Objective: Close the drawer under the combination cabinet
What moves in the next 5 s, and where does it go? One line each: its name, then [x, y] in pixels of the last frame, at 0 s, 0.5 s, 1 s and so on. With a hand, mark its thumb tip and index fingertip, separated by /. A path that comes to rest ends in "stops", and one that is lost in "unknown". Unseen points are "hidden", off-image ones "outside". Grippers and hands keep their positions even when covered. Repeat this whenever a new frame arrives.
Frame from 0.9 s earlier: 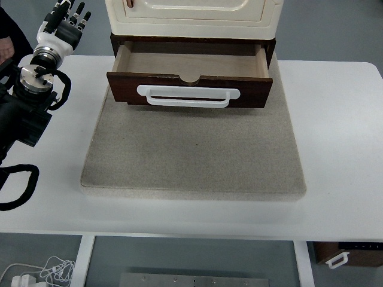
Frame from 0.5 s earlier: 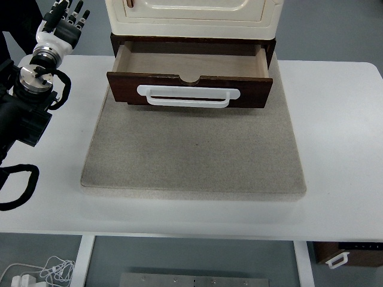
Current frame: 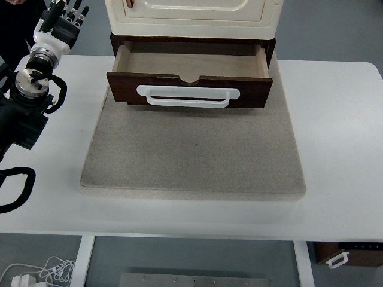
black and white robot hand: [62, 2]/[61, 0] outside outside outside outside outside [297, 151]/[348, 86] [277, 193]/[325, 144] [226, 204]/[274, 172] [204, 186]/[245, 157] [192, 173]/[228, 145]

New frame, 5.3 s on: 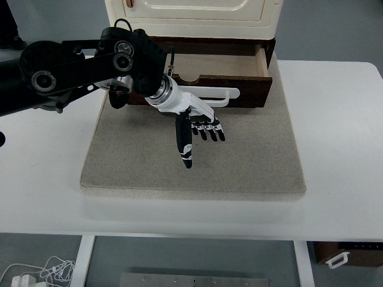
dark wooden drawer with white handle: [190, 77] [191, 71] [191, 66] [191, 62] stops
black and white robot hand: [189, 167]/[224, 140] [184, 153]/[216, 126] [181, 138]/[210, 108] [179, 126]/[206, 95] [179, 120]/[203, 88] [184, 121]/[209, 89] [244, 99]/[280, 54] outside outside outside outside

